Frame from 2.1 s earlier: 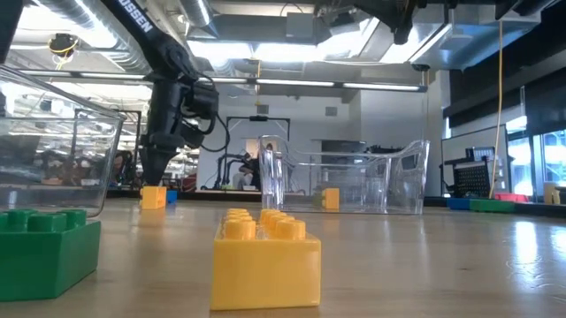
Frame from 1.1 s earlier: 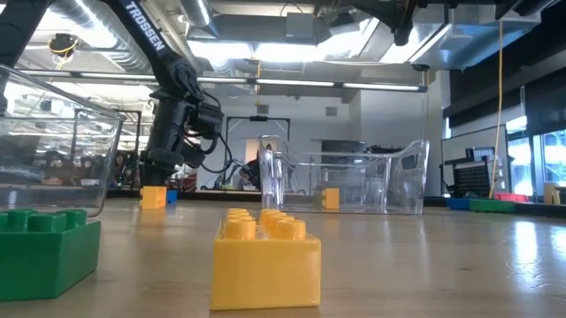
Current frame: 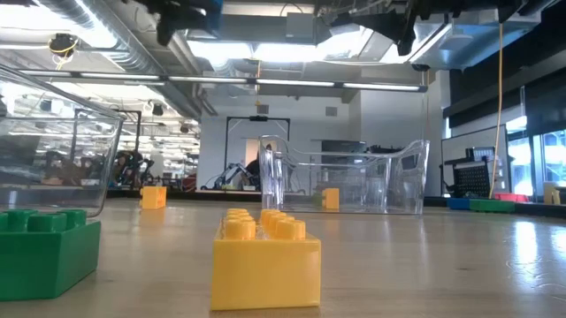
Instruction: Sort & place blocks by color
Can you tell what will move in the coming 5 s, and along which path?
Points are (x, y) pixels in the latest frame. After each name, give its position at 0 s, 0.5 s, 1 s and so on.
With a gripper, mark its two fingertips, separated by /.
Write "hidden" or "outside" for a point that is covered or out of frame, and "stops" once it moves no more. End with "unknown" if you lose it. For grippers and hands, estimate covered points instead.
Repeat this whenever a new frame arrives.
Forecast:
blue block: (211, 11) (202, 7) (200, 5) (198, 3) hidden hidden hidden hidden hidden hidden (2, 150)
robot's left gripper: (218, 22)/(220, 10) (210, 11)/outside (210, 11)/outside outside outside outside outside outside (42, 4)/outside outside outside

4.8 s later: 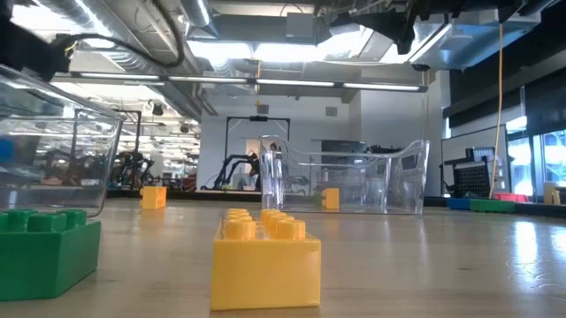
orange-yellow block: (153, 197) (153, 197) (153, 197) (153, 197) (153, 197) (153, 197) (153, 197) (153, 197) (153, 197) (147, 197) (141, 184)
robot's left gripper: outside outside outside (88, 32)/outside (202, 19)/outside (219, 13)/outside (214, 38)/(223, 10) (157, 136)/(184, 136) (136, 170)/(168, 172) (123, 203)/(156, 203) (125, 206)/(136, 207)

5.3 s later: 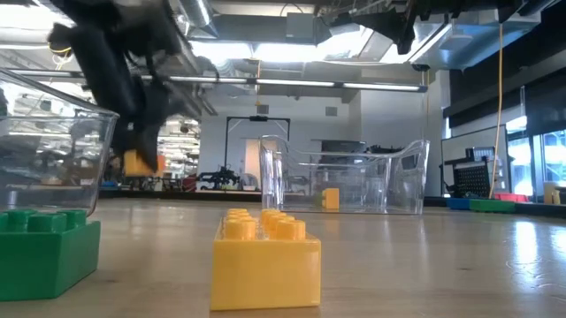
orange-yellow block: (144, 163) hidden hidden (270, 4) (271, 3) (273, 2) (282, 2) (285, 3) (286, 4) (281, 3) (263, 3)
robot's left gripper: (149, 169)/(157, 168) (213, 15)/(214, 5) outside (260, 6)/outside (295, 3)/outside (291, 1)/outside (302, 3)/outside (303, 4)/outside (303, 3)/outside (303, 3)/outside outside
robot's right gripper: outside/(353, 20) outside/(352, 15) outside/(352, 14) outside/(321, 31) outside/(297, 14) outside/(296, 2) outside/(297, 8) outside/(297, 6) outside/(297, 6) outside/(297, 3) outside

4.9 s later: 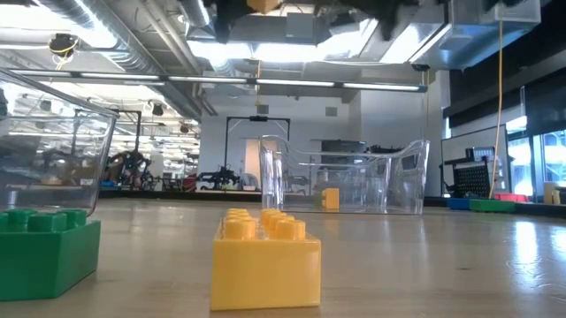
orange-yellow block: (264, 3) (263, 2) (263, 2) (263, 2) (265, 1) (270, 0) (276, 1) (291, 2) (349, 10) (372, 23) (368, 100)
robot's left gripper: (281, 3)/outside outside (280, 1)/outside (280, 2)/outside outside (293, 7)/outside (296, 5)/outside (296, 3)/outside (234, 15)/outside outside outside
robot's right gripper: outside outside outside outside outside/(321, 3) outside outside outside (354, 3)/(355, 12) outside/(368, 2) (348, 85)/(353, 89)

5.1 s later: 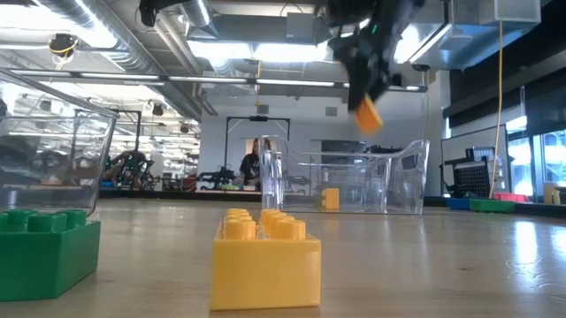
orange-yellow block: (367, 116) (368, 185) (352, 200) stops
long yellow block: (265, 259) (265, 259) (265, 259) (265, 259) (265, 259) (265, 259) (265, 259) (265, 259) (265, 259) (265, 259) (284, 260)
robot's left gripper: outside outside outside outside outside outside outside outside (295, 22)/outside (350, 135)/(212, 154) (346, 246)/(211, 275)
robot's right gripper: (352, 115)/(358, 117) (353, 185)/(361, 184) (337, 188)/(356, 189) (347, 146)/(364, 147) (355, 35)/(363, 64) outside/(361, 2) outside/(361, 2) outside outside outside outside

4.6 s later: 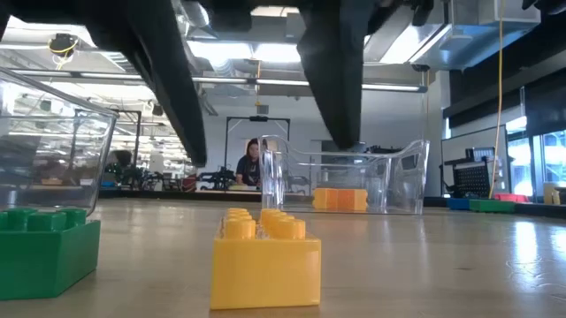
long yellow block: (265, 259) (289, 261) (313, 244) (297, 127) (243, 31) (225, 11) (276, 17) (311, 15) (310, 13) (309, 11) (329, 25)
robot's left gripper: (347, 154)/(213, 175) (356, 255)/(222, 287) (333, 255)/(282, 268) (269, 135)/(248, 129) (226, 35)/(223, 25) (214, 15)/(213, 1) (277, 31)/(280, 18) (310, 28)/(313, 13) (312, 21)/(314, 5) (312, 20)/(314, 5) (285, 35)/(290, 6)
robot's right gripper: outside outside outside outside outside outside outside/(331, 31) outside/(318, 20) outside/(300, 14) outside/(299, 13) (319, 16)/(319, 30)

